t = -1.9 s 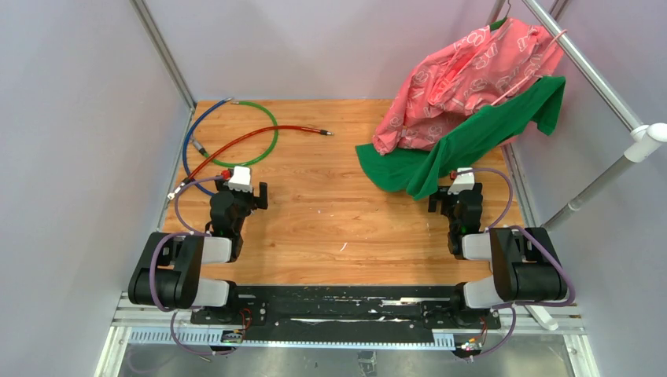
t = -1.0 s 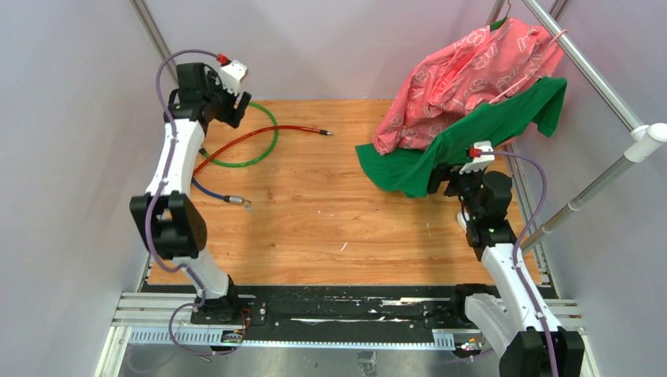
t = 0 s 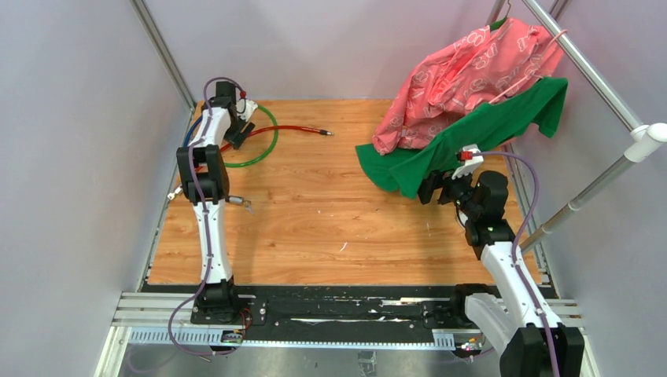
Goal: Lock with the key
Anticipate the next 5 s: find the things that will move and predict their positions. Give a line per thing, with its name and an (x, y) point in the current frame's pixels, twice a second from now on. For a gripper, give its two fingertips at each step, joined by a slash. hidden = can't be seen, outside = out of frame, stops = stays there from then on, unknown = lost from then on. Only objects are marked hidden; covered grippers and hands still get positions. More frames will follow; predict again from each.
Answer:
red cable lock with keys: (245, 141) (245, 140) (260, 117) (303, 144) (308, 175) (305, 183) (321, 180) (320, 191) (322, 196) (323, 187) (327, 174)
robot's left gripper: (220, 136)/(237, 147) (238, 147)/(238, 147) (243, 113)/(244, 114) (281, 146)/(282, 148) (282, 168)/(282, 170) (279, 178)/(280, 179) (278, 181)/(289, 208) (247, 178)/(263, 207) (275, 216)/(284, 245) (295, 235)/(296, 257) (300, 224)/(301, 226)
robot's right gripper: (414, 181)/(439, 174) (413, 182)/(437, 175) (408, 179)/(431, 165) (382, 208)/(389, 175) (350, 187)/(364, 163) (348, 200)/(349, 199) (353, 198)/(355, 196) (346, 189)/(346, 187) (352, 193)/(353, 190) (356, 182)/(356, 179) (357, 177)/(359, 174)

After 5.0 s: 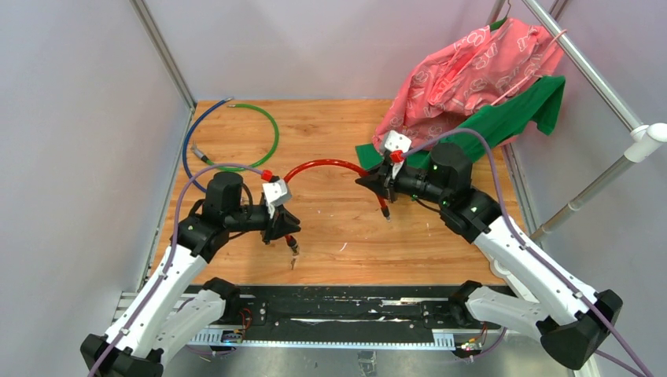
red cable lock with keys: (327, 174) (286, 172) (272, 184) (272, 182) (279, 186) (286, 199) (286, 202) (288, 196) (293, 186) (289, 169) (299, 147)
robot's left gripper: (300, 224)/(301, 227) (290, 204)/(292, 205) (290, 207)/(292, 207) (290, 205)/(292, 205) (270, 194)/(296, 201) (279, 190)/(282, 221) (291, 205)/(291, 235) (294, 209)/(295, 217) (295, 192)/(296, 194) (298, 159)/(300, 160) (308, 129)/(309, 131)
robot's right gripper: (358, 177)/(359, 174) (362, 179)/(383, 162) (311, 234)/(321, 207) (287, 244)/(291, 227) (297, 241)/(298, 235) (309, 236)/(310, 230) (306, 234)/(308, 229) (305, 232)/(307, 227) (335, 173)/(351, 158) (360, 176)/(378, 180) (312, 177)/(328, 188)

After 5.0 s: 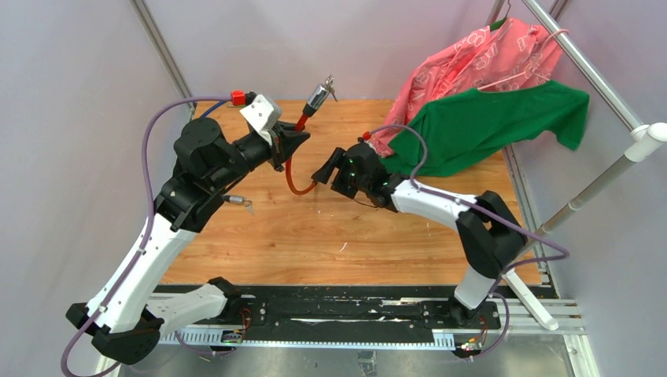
red cable lock with keys: (299, 147) (298, 150) (316, 187) (334, 225) (341, 244) (342, 254) (345, 255) (345, 254) (345, 258) (349, 265) (348, 267)
robot's left gripper: (308, 130)/(309, 131) (310, 127)/(311, 129) (287, 159)/(289, 160) (308, 212)/(309, 213) (308, 210)/(309, 211) (310, 243)/(311, 243) (297, 234)/(309, 233) (271, 218)/(289, 214) (278, 228)/(289, 224) (291, 226)/(299, 224) (320, 209)/(321, 209)
robot's right gripper: (314, 176)/(331, 186) (298, 191)/(308, 201) (315, 185)/(317, 185) (345, 198)/(347, 196) (366, 209)/(368, 206) (366, 218)/(367, 216) (367, 219)/(369, 217) (373, 218)/(375, 216) (372, 219)/(374, 217) (371, 221)/(373, 218) (364, 228)/(366, 225)

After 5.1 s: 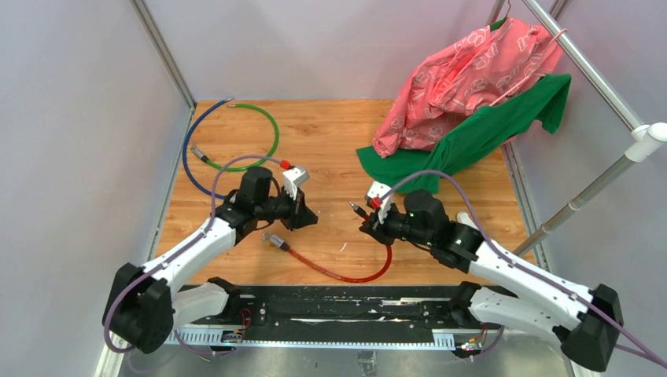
red cable lock with keys: (348, 268) (350, 276) (345, 244) (340, 187) (327, 171) (322, 159) (310, 174) (317, 184) (318, 184) (321, 185) (334, 188)
robot's left gripper: (317, 219)/(317, 219) (292, 205)/(301, 223) (308, 219)/(304, 248) (323, 179)/(335, 208) (326, 192)/(330, 197) (291, 167)/(293, 169) (275, 156)/(276, 158) (283, 160)/(285, 161) (283, 161)/(285, 162) (283, 162)/(285, 163) (300, 188)/(310, 209)
robot's right gripper: (361, 227)/(362, 225) (370, 213)/(372, 212) (342, 168)/(343, 165) (307, 111)/(309, 108) (318, 103)/(320, 99) (338, 183)/(352, 150) (385, 226)/(401, 198) (344, 203)/(361, 183) (355, 201)/(372, 172) (338, 209)/(340, 206) (352, 199)/(353, 196)

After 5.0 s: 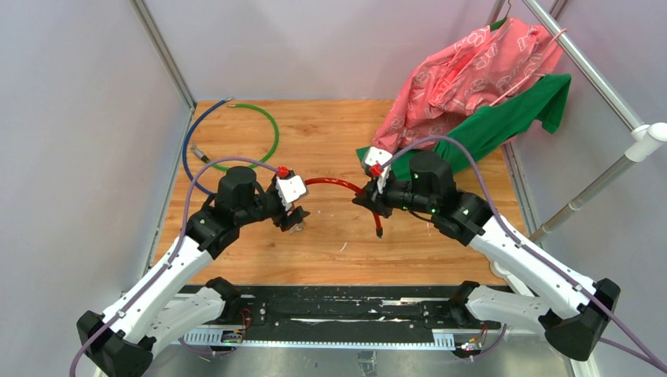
red cable lock with keys: (335, 188) (333, 188) (331, 188) (332, 188) (330, 181) (319, 183) (317, 198) (312, 199) (312, 190) (322, 183) (323, 184)
robot's left gripper: (300, 190)/(310, 212) (297, 203)/(303, 229) (295, 225)/(296, 240) (301, 236)/(302, 241) (298, 216)/(300, 217) (302, 218)/(303, 218) (311, 220)/(312, 219) (315, 216)/(316, 215) (316, 212)/(317, 211) (325, 201)/(326, 202) (314, 215)/(315, 215)
robot's right gripper: (353, 199)/(354, 196) (362, 189)/(363, 186) (369, 180)/(370, 177) (365, 182)/(366, 179) (359, 186)/(360, 184) (340, 190)/(342, 188) (325, 198)/(327, 196) (310, 193)/(311, 191) (316, 181)/(317, 179) (337, 171)/(339, 168) (348, 171)/(351, 170)

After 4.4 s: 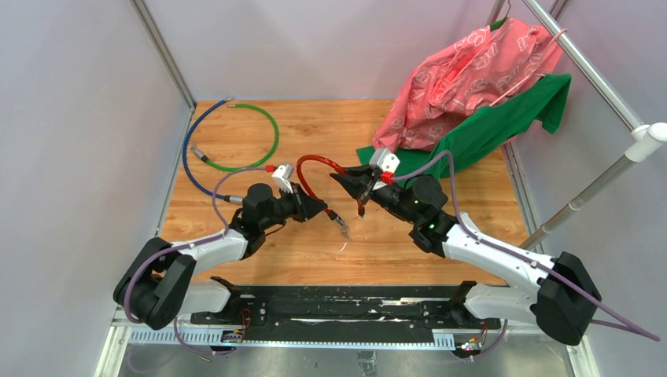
red cable lock with keys: (322, 182) (322, 183) (323, 184) (323, 185) (312, 178) (304, 173) stops
robot's left gripper: (326, 203)/(326, 204) (317, 212)/(318, 212) (297, 215)/(298, 215) (295, 218)/(296, 218) (293, 218)/(294, 218) (293, 218)/(294, 217) (293, 218)/(294, 218) (283, 219)/(298, 216) (291, 195)/(299, 203) (311, 230)/(304, 254) (317, 215)/(314, 234)
robot's right gripper: (331, 172)/(332, 169) (349, 172)/(351, 170) (355, 192)/(358, 191) (343, 212)/(357, 202) (338, 207)/(351, 190) (308, 246)/(315, 227) (308, 243)/(313, 231) (314, 238)/(317, 233) (327, 239)/(331, 235) (324, 238)/(328, 234) (323, 235)/(327, 231)

